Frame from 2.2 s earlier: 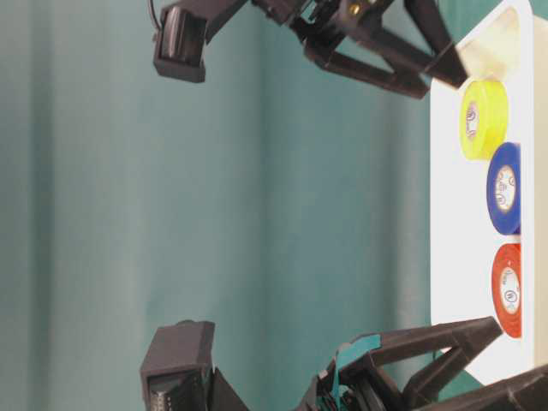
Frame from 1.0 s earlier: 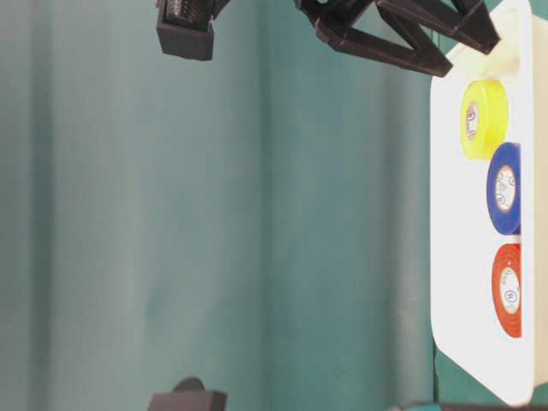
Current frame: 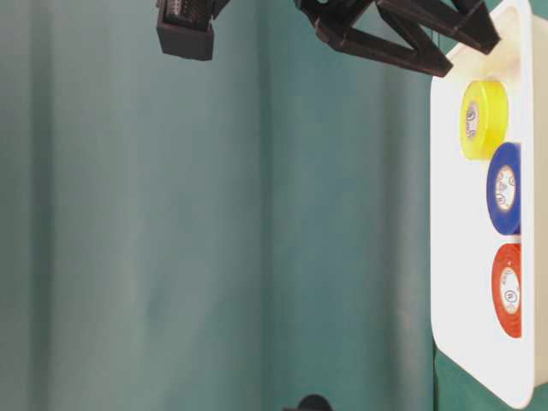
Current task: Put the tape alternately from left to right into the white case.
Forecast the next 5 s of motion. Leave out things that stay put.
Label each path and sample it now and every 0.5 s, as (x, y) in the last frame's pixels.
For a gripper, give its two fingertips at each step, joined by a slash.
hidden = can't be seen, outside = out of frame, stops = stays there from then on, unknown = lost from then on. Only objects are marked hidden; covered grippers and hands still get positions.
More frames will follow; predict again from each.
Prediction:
teal tape roll: hidden hidden hidden hidden hidden (516, 358) (468, 289) (442, 228) (434, 203) (433, 201) (472, 201)
left gripper: outside outside outside outside outside (488, 341)/(503, 350) (442, 282)/(454, 287) (424, 226)/(432, 229) (422, 204)/(426, 205) (422, 202)/(426, 203) (426, 200)/(432, 201)
right gripper: (450, 71)/(496, 47) (450, 71)/(496, 47) (450, 70)/(497, 46) (450, 70)/(497, 46) (450, 70)/(497, 46) (450, 70)/(497, 46) (451, 69)/(499, 45) (456, 66)/(504, 40) (460, 63)/(508, 36) stops

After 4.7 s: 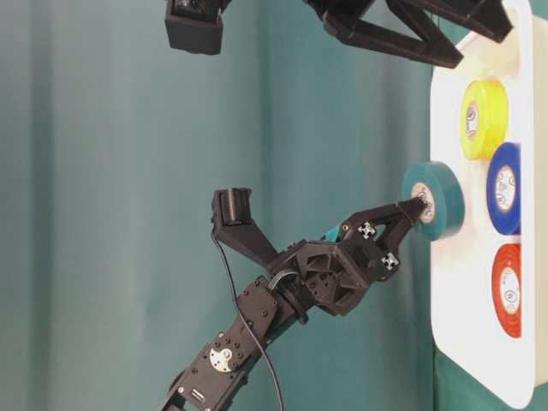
teal tape roll: (433, 200) (481, 205) stops
left gripper: (422, 202)/(426, 203) (429, 199)/(437, 201) (438, 208)/(448, 211) (435, 240)/(481, 246) (484, 281)/(536, 308) (534, 338)/(546, 391) (546, 356)/(546, 409) stops
right gripper: (461, 63)/(509, 36) (461, 63)/(509, 36) (461, 63)/(509, 36) (460, 64)/(508, 38) (460, 64)/(508, 38) (460, 64)/(508, 38) (463, 63)/(512, 34) (480, 54)/(530, 19) (508, 48)/(546, 8) (534, 74)/(546, 36) (546, 104)/(546, 70)

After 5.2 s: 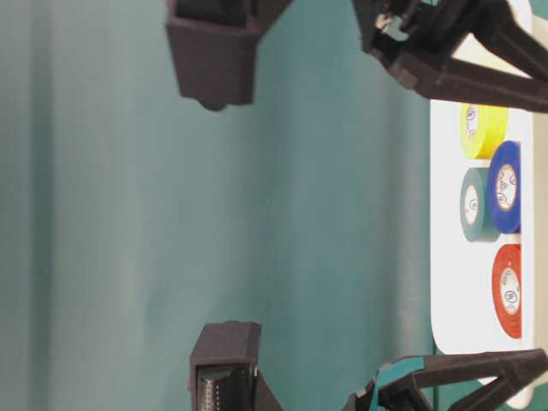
white tape roll: hidden hidden hidden hidden hidden hidden hidden (514, 75) (485, 82) (472, 84) (484, 86)
right gripper: (546, 113)/(546, 81) (546, 128)/(546, 98) (546, 133)/(546, 107) (546, 124)/(546, 111) (546, 118)/(546, 106) (546, 112)/(546, 101) (538, 110)/(541, 100) (490, 92)/(503, 85) (461, 90)/(471, 88) (451, 90)/(460, 87) (450, 85)/(467, 85)

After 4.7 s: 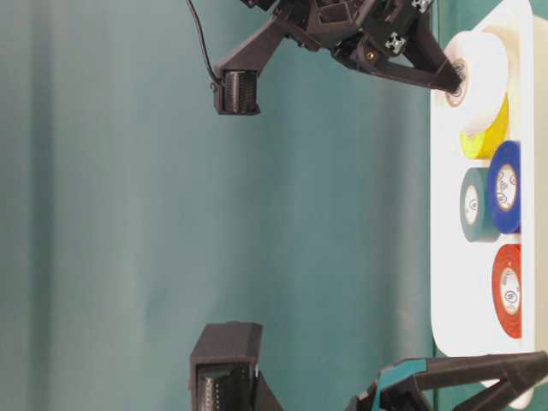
white tape roll: (471, 82) (493, 89) (511, 94) (518, 96) stops
left gripper: (546, 360)/(546, 409) (546, 361)/(546, 409) (546, 362)/(546, 409) (546, 363)/(546, 409) (546, 365)/(546, 409) (546, 365)/(546, 409) (546, 362)/(546, 409) (546, 353)/(546, 402) (546, 350)/(546, 378) (546, 343)/(546, 369) (546, 338)/(546, 360)
right gripper: (450, 88)/(460, 86) (450, 83)/(471, 84) (449, 80)/(479, 83) (452, 83)/(489, 82) (470, 87)/(519, 74) (498, 83)/(545, 54) (513, 79)/(546, 39) stops

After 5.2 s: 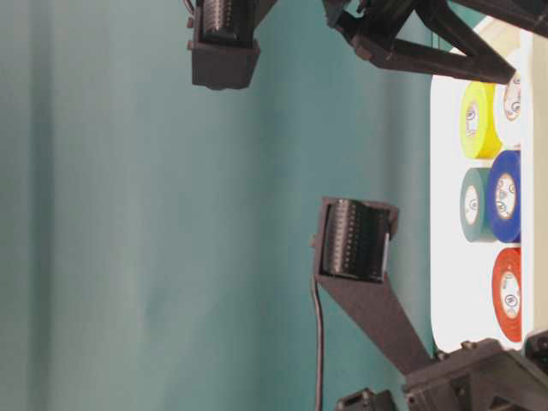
black tape roll: hidden hidden hidden hidden hidden (476, 301) (437, 294) (442, 300) (449, 294) (464, 290) (481, 290)
left gripper: (546, 338)/(546, 355) (546, 342)/(546, 353) (546, 342)/(546, 353) (546, 377)/(546, 387) (533, 333)/(534, 337) (458, 301)/(466, 303) (424, 297)/(430, 297) (428, 305)/(434, 304) (438, 303)/(444, 299) (443, 306)/(452, 292) (438, 302)/(455, 278)

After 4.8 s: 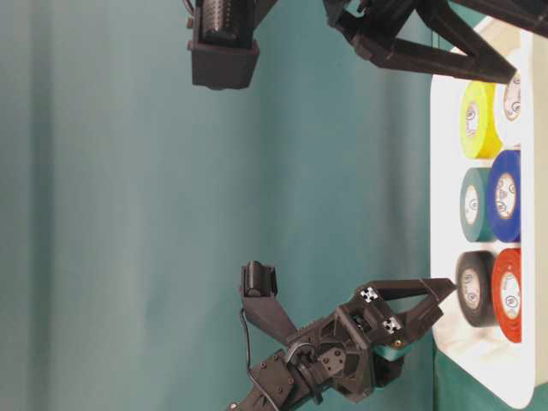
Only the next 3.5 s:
left gripper: (442, 313)/(456, 286) (433, 287)/(452, 267) (474, 294)/(492, 291) (514, 301)/(533, 315) (535, 306)/(546, 329) (527, 313)/(546, 336) (498, 336)/(538, 363) (467, 371)/(507, 400)
right gripper: (515, 78)/(546, 38) (515, 78)/(546, 38) (515, 78)/(546, 38) (515, 78)/(546, 38) (514, 79)/(546, 38) (503, 78)/(546, 39) (476, 56)/(532, 19) (440, 18)/(492, 0)

